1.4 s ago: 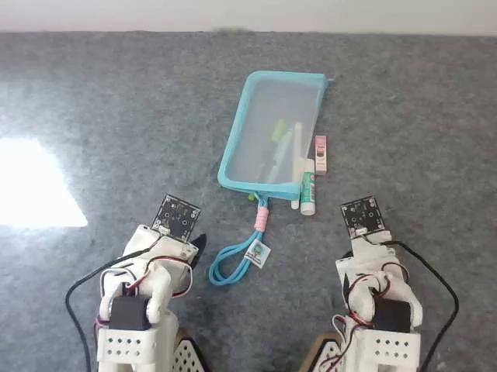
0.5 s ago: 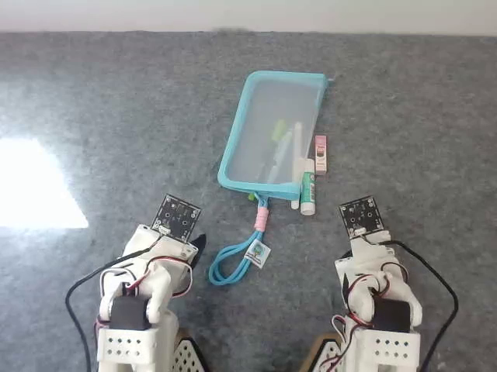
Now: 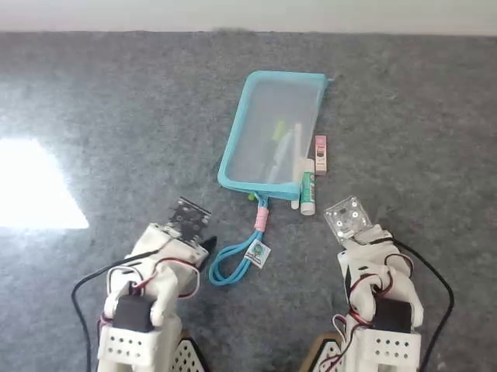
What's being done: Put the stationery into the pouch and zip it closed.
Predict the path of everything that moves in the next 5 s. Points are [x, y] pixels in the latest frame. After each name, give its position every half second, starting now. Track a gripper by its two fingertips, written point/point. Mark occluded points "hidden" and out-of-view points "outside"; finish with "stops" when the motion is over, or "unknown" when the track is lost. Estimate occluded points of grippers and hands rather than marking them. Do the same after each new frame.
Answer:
translucent pouch with blue trim: [273, 133] [273, 133] [273, 133] [273, 133] [273, 133] [273, 133] [273, 133] [272, 133] [244, 112] [230, 105] [238, 120]
left gripper: [196, 228]/[217, 236] [154, 213]/[184, 214] [112, 198]/[151, 192] [70, 183]/[119, 170] [68, 183]/[118, 169] [68, 183]/[118, 169] [68, 183]/[118, 169] [68, 183]/[118, 169] [105, 177]/[163, 175] [137, 173]/[201, 182] [163, 172]/[230, 189]
right gripper: [344, 244]/[359, 236] [313, 237]/[332, 227] [281, 230]/[305, 217] [250, 223]/[278, 208] [248, 228]/[273, 215] [253, 224]/[270, 216] [257, 222]/[266, 218] [251, 214]/[260, 210] [238, 146]/[247, 141] [231, 109]/[241, 104] [235, 120]/[244, 116]

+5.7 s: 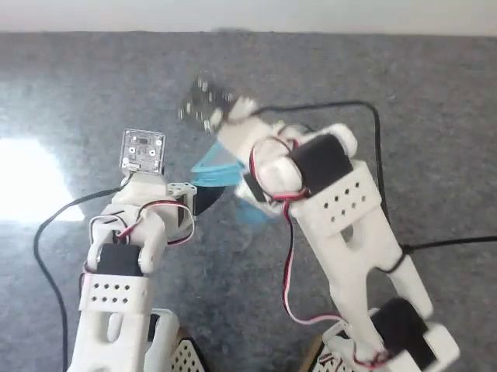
translucent pouch with blue trim: [255, 157] [272, 151] [281, 149] [294, 149] [305, 158] [317, 172] [328, 187] [326, 188] [332, 184] [339, 180] [342, 174]
left gripper: [161, 167]/[228, 181] [161, 165]/[227, 177] [175, 164]/[240, 180] [200, 169]/[263, 193] [191, 181]/[251, 200] [121, 197]/[179, 200] [51, 214]/[106, 199] [35, 229]/[85, 205] [36, 229]/[86, 207] stops
right gripper: [261, 184]/[269, 177] [300, 231]/[305, 222] [286, 244]/[293, 236] [289, 251]/[304, 235] [296, 262]/[323, 235] [272, 257]/[299, 230] [247, 252]/[276, 226] [253, 267]/[280, 245] [260, 258]/[284, 239] [266, 248]/[289, 235] [271, 240]/[282, 235]

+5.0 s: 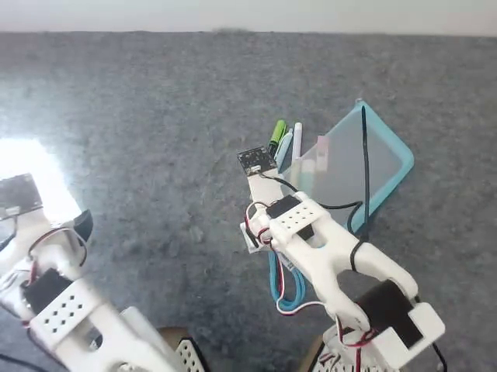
translucent pouch with blue trim: [342, 174] [344, 174] [335, 178] [329, 180] [330, 182] [328, 186] [324, 187] [318, 190] [314, 192] [279, 171] [216, 148]
left gripper: [39, 230]/[89, 209] [39, 230]/[89, 209] [81, 207]/[141, 207] [135, 183]/[206, 204] [186, 164]/[261, 200] [193, 162]/[266, 205] [195, 167]/[264, 217] [207, 170]/[266, 213] [223, 181]/[257, 202] [207, 170]/[215, 174] [154, 158]/[161, 159]
right gripper: [271, 240]/[282, 235] [280, 236]/[290, 232] [296, 225]/[305, 220] [306, 219]/[315, 213] [308, 223]/[317, 217] [303, 231]/[312, 225] [291, 239]/[300, 232] [285, 248]/[294, 241] [281, 252]/[289, 245] [284, 245]/[292, 238] [288, 226]/[305, 215]

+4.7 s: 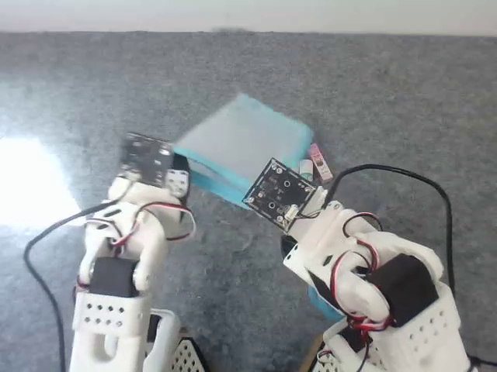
translucent pouch with blue trim: [245, 153] [196, 144] [169, 138] stops
green and white glue stick: [306, 187] hidden hidden [306, 187] [306, 187] hidden hidden hidden hidden hidden [331, 172]
pink eraser: [321, 162] [321, 162] [321, 162] hidden hidden hidden hidden hidden hidden hidden [332, 160]
white pen: hidden hidden [296, 166] [296, 166] [296, 165] [296, 162] [296, 160] [300, 157] [307, 160] [317, 169] [322, 178]
left gripper: [174, 151]/[182, 153] [140, 162]/[148, 162] [126, 171]/[134, 170] [135, 175]/[142, 174] stops
right gripper: [287, 238]/[296, 231] [288, 218]/[311, 204] [295, 199]/[325, 186] [300, 192]/[327, 183] [294, 193]/[320, 186] [296, 191]/[319, 185] [297, 190]/[318, 184] [309, 184]/[328, 180] [314, 184]/[333, 180] [319, 186]/[340, 181] [326, 192]/[345, 184]

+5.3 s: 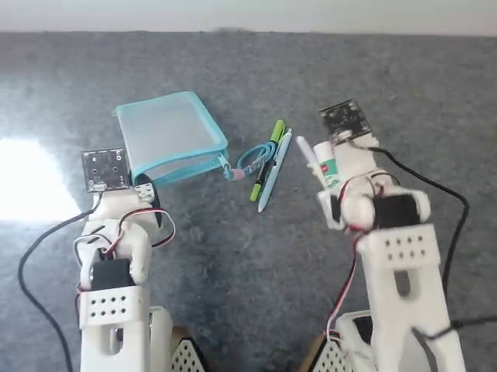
translucent pouch with blue trim: [171, 137] [171, 137] [171, 137] [171, 137] [171, 137] [174, 138] [191, 140] [208, 141] [218, 143] stops
green and white glue stick: [332, 172] hidden [302, 184] [302, 184] [302, 184] [298, 186] [274, 192] [249, 197] [227, 190] [208, 164] [189, 138]
white pen: [322, 181] [294, 195] [295, 196] [295, 196] [291, 198] [287, 200] [292, 198] [297, 196] stops
left gripper: [133, 174]/[141, 174] [133, 174]/[141, 174] [133, 174]/[141, 174] [133, 174]/[141, 174] [133, 174]/[141, 174] [136, 175]/[144, 174] [153, 177]/[161, 177] [171, 179]/[178, 179] [180, 180]/[187, 180] [177, 179]/[184, 180] [173, 179]/[181, 180]
right gripper: [328, 198]/[348, 188] [298, 208]/[319, 198] [299, 205]/[320, 195] [301, 196]/[320, 187] [298, 195]/[316, 187] [295, 197]/[310, 189] [272, 203]/[287, 194] [250, 209]/[264, 199] [247, 207]/[263, 197] [275, 192]/[295, 183] [303, 177]/[326, 169]

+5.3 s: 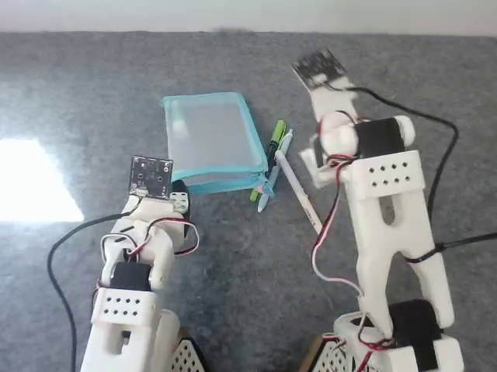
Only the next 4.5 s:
translucent pouch with blue trim: [214, 143] [214, 143] [214, 143] [214, 143] [214, 143] [214, 143] [214, 143] [214, 143] [205, 140] [196, 137]
green and white glue stick: [178, 122] [178, 122] [178, 122] [178, 122] [178, 122] [178, 122] [178, 122] [178, 122] [169, 123] [155, 124]
right gripper: [320, 168]/[346, 160] [321, 164]/[343, 159] [318, 167]/[339, 162] [321, 166]/[337, 162] [325, 167]/[338, 164] [328, 168]/[340, 165] [279, 189]/[290, 183] [231, 198]/[242, 191] [214, 177]/[225, 169] [207, 163]/[218, 154]

